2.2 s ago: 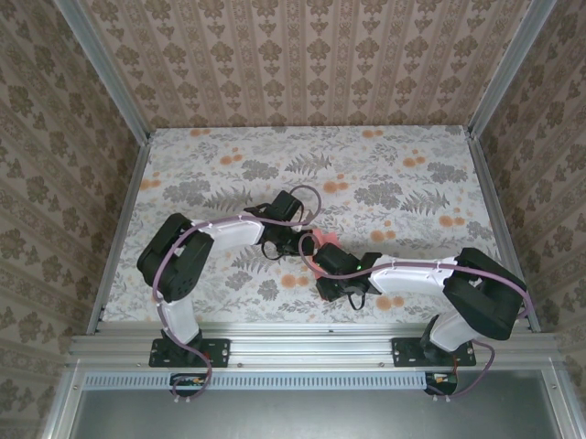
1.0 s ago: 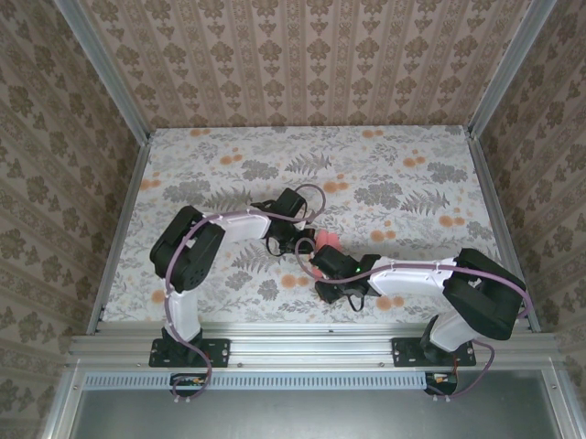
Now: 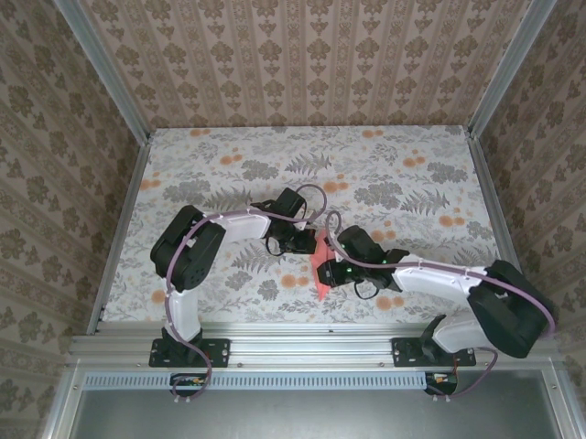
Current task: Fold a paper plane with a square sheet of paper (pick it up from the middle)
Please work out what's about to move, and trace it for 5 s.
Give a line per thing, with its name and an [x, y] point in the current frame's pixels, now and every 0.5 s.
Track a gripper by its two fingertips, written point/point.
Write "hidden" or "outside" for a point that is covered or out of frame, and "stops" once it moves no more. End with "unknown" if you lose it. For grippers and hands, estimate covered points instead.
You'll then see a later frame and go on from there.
robot's left gripper: [312, 252]/[312, 252] [312, 252]/[312, 252] [312, 252]/[312, 252] [312, 252]/[312, 252] [312, 253]/[312, 253] [313, 254]/[313, 254] [313, 254]/[313, 254] [313, 254]/[314, 254] [313, 253]/[314, 253] [309, 233]/[316, 233] [298, 275]/[302, 275]
robot's right gripper: [318, 275]/[322, 274] [312, 282]/[315, 281] [312, 285]/[316, 284] [311, 290]/[315, 289] [309, 295]/[314, 295] [310, 305]/[314, 304] [318, 284]/[324, 283] [319, 277]/[323, 277] [317, 273]/[321, 273] stops

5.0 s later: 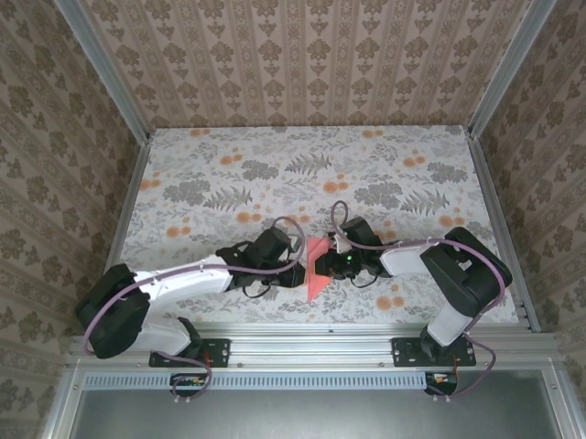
robot's left gripper: [298, 275]/[302, 276] [314, 289]/[315, 289] [313, 289]/[313, 289] [313, 289]/[313, 289] [313, 289]/[313, 289] [315, 289]/[315, 289] [315, 290]/[315, 290] [314, 292]/[316, 293] [313, 288]/[318, 290] [305, 279]/[310, 281] [300, 277]/[306, 278]
robot's right gripper: [313, 272]/[316, 273] [313, 271]/[316, 273] [313, 270]/[316, 271] [316, 260]/[319, 262] [325, 247]/[328, 248] [324, 242]/[327, 243] [331, 227]/[335, 228] [338, 234]/[345, 237] [327, 250]/[334, 255] [317, 251]/[325, 255] [309, 259]/[316, 262]

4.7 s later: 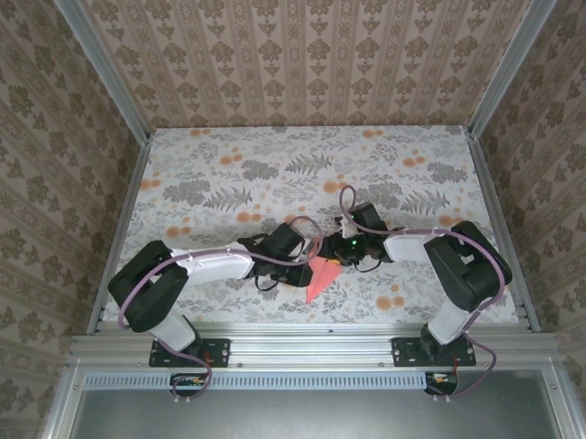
pink folded paper sheet: [321, 264] [319, 264] [314, 253] [314, 223] [314, 214] [315, 211] [316, 209] [308, 204] [284, 202] [283, 219] [298, 235]
robot's left gripper: [303, 278]/[308, 279] [298, 275]/[305, 277] [282, 262]/[297, 263] [285, 255]/[299, 249] [295, 249]/[306, 241] [300, 243]/[309, 236] [303, 238]/[305, 237] [301, 235]/[301, 235] [262, 225]/[262, 225] [264, 236]/[264, 236] [290, 260]/[291, 263]
robot's right gripper: [315, 254]/[323, 258] [307, 262]/[312, 265] [307, 250]/[307, 250] [307, 219]/[307, 219] [306, 211]/[306, 211] [307, 207]/[307, 207] [308, 206]/[308, 206] [311, 203]/[313, 208] [344, 207]/[351, 213] [355, 212]/[364, 218] [367, 205]/[375, 214]

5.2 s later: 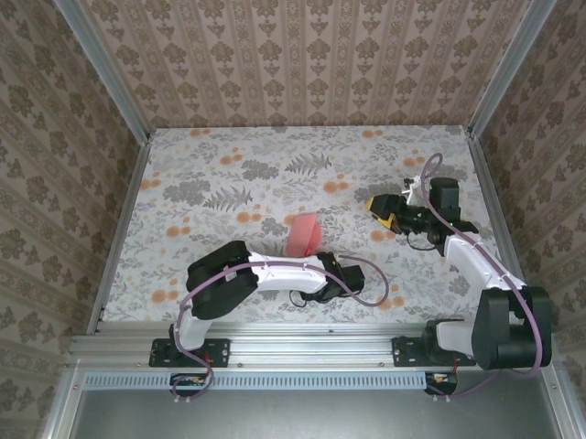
pink folded paper sheet: [303, 239] [310, 241] [312, 244] [310, 247] [309, 249] [313, 253] [316, 252] [317, 252] stops
robot's left gripper: [293, 265]/[295, 270] [298, 268]/[304, 284] [310, 268]/[323, 292] [262, 245]/[282, 255] [255, 248]/[274, 249] [262, 249]/[280, 249] [279, 256]/[295, 254] [292, 256]/[303, 252] [299, 252]/[307, 249] [303, 248]/[306, 248] [305, 248]/[306, 248]
robot's right gripper: [365, 206]/[372, 215] [350, 214]/[356, 222] [334, 223]/[339, 229] [307, 242]/[310, 244] [305, 259]/[307, 259] [317, 267]/[318, 267] [321, 268]/[321, 268] stops

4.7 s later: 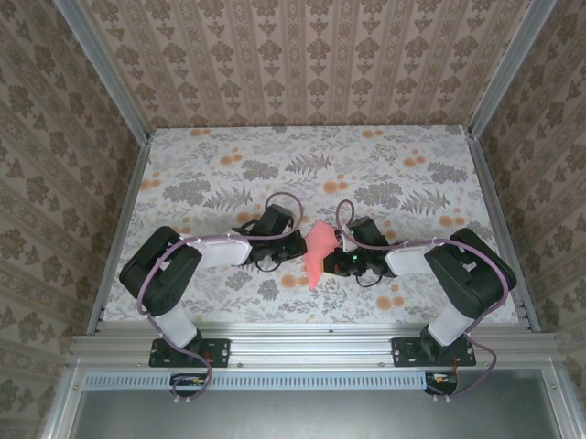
pink folded paper sheet: [320, 252] [323, 252] [324, 252] [324, 252] [326, 252] [326, 252] [328, 252] [330, 252] [333, 252] stops
robot's left gripper: [303, 249]/[304, 249] [311, 246]/[312, 246] [316, 248]/[318, 248] [321, 251]/[323, 251] [320, 252]/[322, 252] [320, 251]/[322, 251] [323, 252]/[325, 251] [323, 252]/[325, 251] [329, 250]/[330, 249] [336, 248]/[337, 248] [329, 250]/[335, 248]
robot's right gripper: [322, 268]/[322, 268] [323, 268]/[323, 268] [323, 268]/[323, 268] [323, 267]/[323, 267] [327, 262]/[328, 262] [330, 266]/[330, 266] [330, 260]/[331, 260] [330, 261]/[331, 262] stops

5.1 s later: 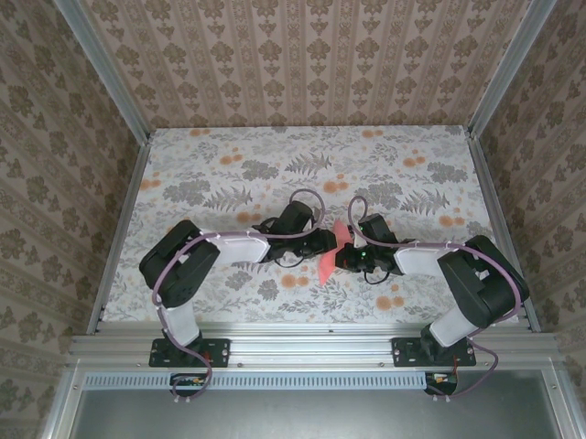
robot's left gripper: [327, 248]/[335, 245] [314, 251]/[325, 248] [315, 260]/[322, 258] [312, 260]/[319, 259] [317, 257]/[320, 257] [323, 256]/[324, 256] [330, 259]/[331, 259] [332, 263]/[332, 263] [331, 265]/[331, 265] [333, 263]/[333, 263] [337, 262]/[337, 261]

